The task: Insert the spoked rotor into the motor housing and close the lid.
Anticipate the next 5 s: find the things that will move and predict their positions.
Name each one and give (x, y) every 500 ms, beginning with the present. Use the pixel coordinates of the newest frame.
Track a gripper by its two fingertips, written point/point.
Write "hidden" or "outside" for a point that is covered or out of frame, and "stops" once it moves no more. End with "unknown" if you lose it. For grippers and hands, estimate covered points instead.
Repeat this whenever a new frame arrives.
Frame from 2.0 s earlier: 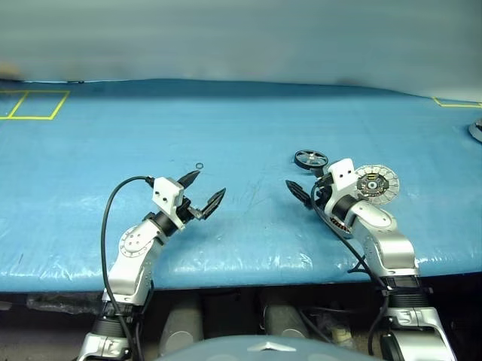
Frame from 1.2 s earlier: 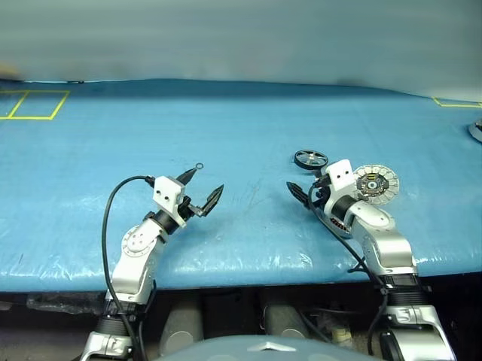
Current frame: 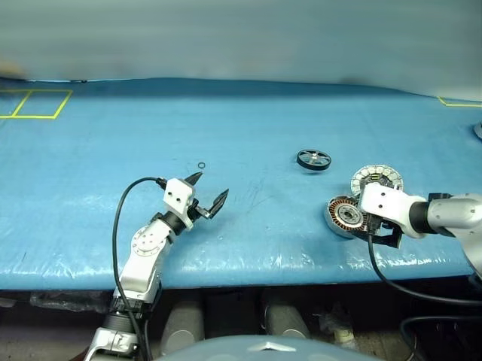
motor housing with copper coils: (347, 217) (348, 217) (349, 217) (299, 199) (264, 201) (255, 206) (252, 207) stops
round gray lid with circuit board: (377, 185) (377, 185) (379, 187) (314, 159) (270, 161) (260, 165) (255, 167) (256, 168) (255, 168) (255, 168) (252, 169)
left gripper: (203, 172)/(229, 189) (204, 172)/(230, 190) (202, 174)/(229, 190) (191, 173)/(218, 188) (182, 178)/(210, 191) (182, 179)/(210, 192) (185, 173)/(212, 188) (179, 162)/(205, 173) (187, 159)/(211, 165) (200, 166)/(207, 167) (196, 169)/(201, 170)
right gripper: (348, 232)/(354, 198) (346, 243)/(352, 210) (341, 235)/(346, 214) (298, 214)/(299, 197) (267, 214)/(263, 199) (259, 219)/(254, 203) (250, 212)/(246, 186) (268, 200)/(279, 170) (273, 202)/(285, 172) (270, 199)/(283, 170) (270, 199)/(286, 171)

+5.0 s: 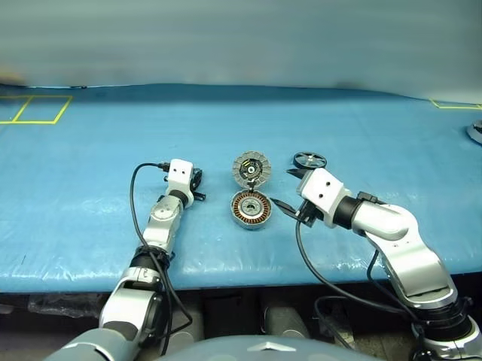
small black washer: hidden hidden (232, 175) (253, 197) (255, 202) (255, 205) (254, 205) (253, 205) (254, 205) (252, 207) (250, 209)
left gripper: (196, 169)/(201, 170) (201, 169)/(206, 170) (230, 171)/(235, 178) (251, 192)/(252, 201) (253, 197)/(255, 206) (253, 196)/(256, 207) (252, 189)/(257, 205) (256, 193)/(258, 196) (255, 199)/(257, 202) (253, 203)/(254, 206) (251, 206)/(252, 209)
right gripper: (270, 199)/(286, 171) (275, 202)/(292, 178) (284, 215)/(303, 199) (280, 228)/(298, 211) (281, 228)/(299, 211) (281, 228)/(299, 211) (280, 229)/(298, 212) (280, 229)/(298, 211) (279, 229)/(297, 211) (277, 229)/(295, 212) (276, 230)/(294, 213)

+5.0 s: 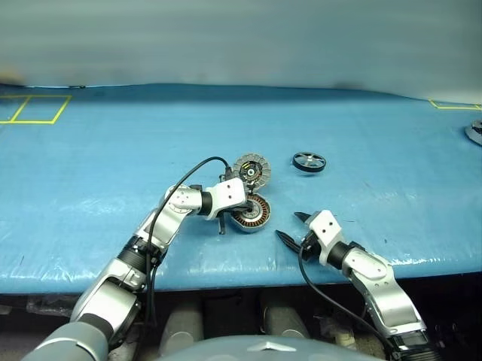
motor housing with copper coils: (250, 213) (245, 218) (243, 205) (245, 209) stops
round gray lid with circuit board: (251, 171) (246, 177) (236, 165) (239, 169) stops
left gripper: (251, 206)/(252, 209) (243, 211)/(244, 214) (253, 202)/(255, 205) (240, 198)/(241, 201) (243, 196)/(244, 199) (245, 200)/(246, 203) (246, 204)/(247, 207) (247, 204)/(248, 207) (247, 200)/(247, 203) (248, 196)/(249, 199) (248, 200)/(249, 204)

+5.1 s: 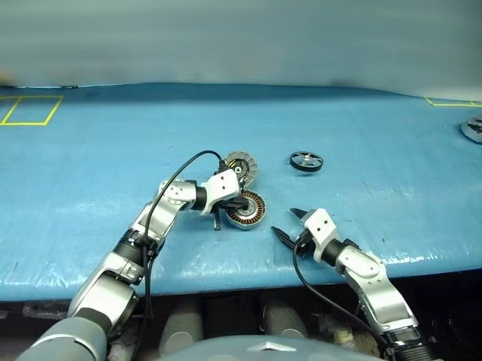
left gripper: (248, 202)/(249, 205) (248, 202)/(249, 206) (238, 204)/(238, 208) (225, 206)/(225, 209) (222, 208)/(222, 211) (219, 208)/(220, 211) (219, 208)/(219, 211) (219, 207)/(220, 210) (223, 202)/(224, 205) stops
right gripper: (271, 226)/(290, 208) (271, 226)/(290, 208) (266, 213)/(278, 201) (260, 195)/(264, 191) (253, 197)/(255, 194) (244, 202)/(246, 199) (241, 205)/(243, 201) (244, 209)/(244, 202) (249, 211)/(246, 194) (247, 209)/(245, 197) (246, 208)/(244, 201)

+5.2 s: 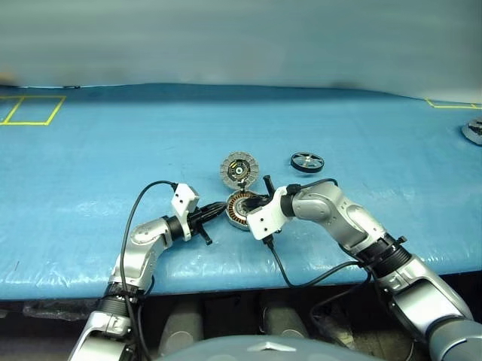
motor housing with copper coils: (246, 211) (249, 212) (250, 213) (252, 216) (252, 220) stops
round gray lid with circuit board: (240, 171) (243, 171) (246, 172) (257, 176) (263, 179) stops
small black washer: (246, 208) (249, 208) (250, 209) (252, 213) hidden (254, 218) stops
right gripper: (246, 208)/(243, 202) (247, 208)/(245, 204) (249, 210)/(247, 206) (251, 213)/(249, 210) (243, 208)/(242, 205) (239, 191)/(240, 187) (256, 181)/(257, 177) (257, 202)/(258, 198) (249, 217)/(249, 213) (255, 217)/(254, 209) (246, 214)/(246, 210)

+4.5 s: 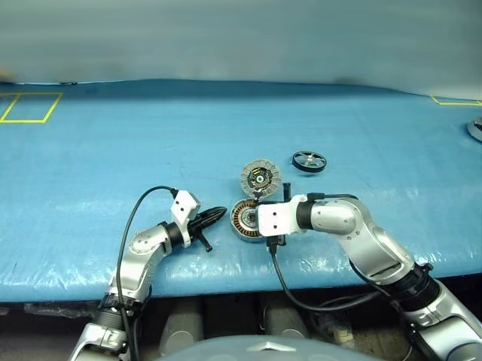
right gripper: (255, 217)/(254, 209) (246, 214)/(246, 210) (243, 220)/(243, 217) (242, 218)/(242, 214) (249, 217)/(250, 214) (247, 217)/(248, 214) (247, 218)/(248, 214) (254, 196)/(255, 191) (283, 172)/(296, 160) (300, 166)/(318, 153) (304, 167)/(319, 155)

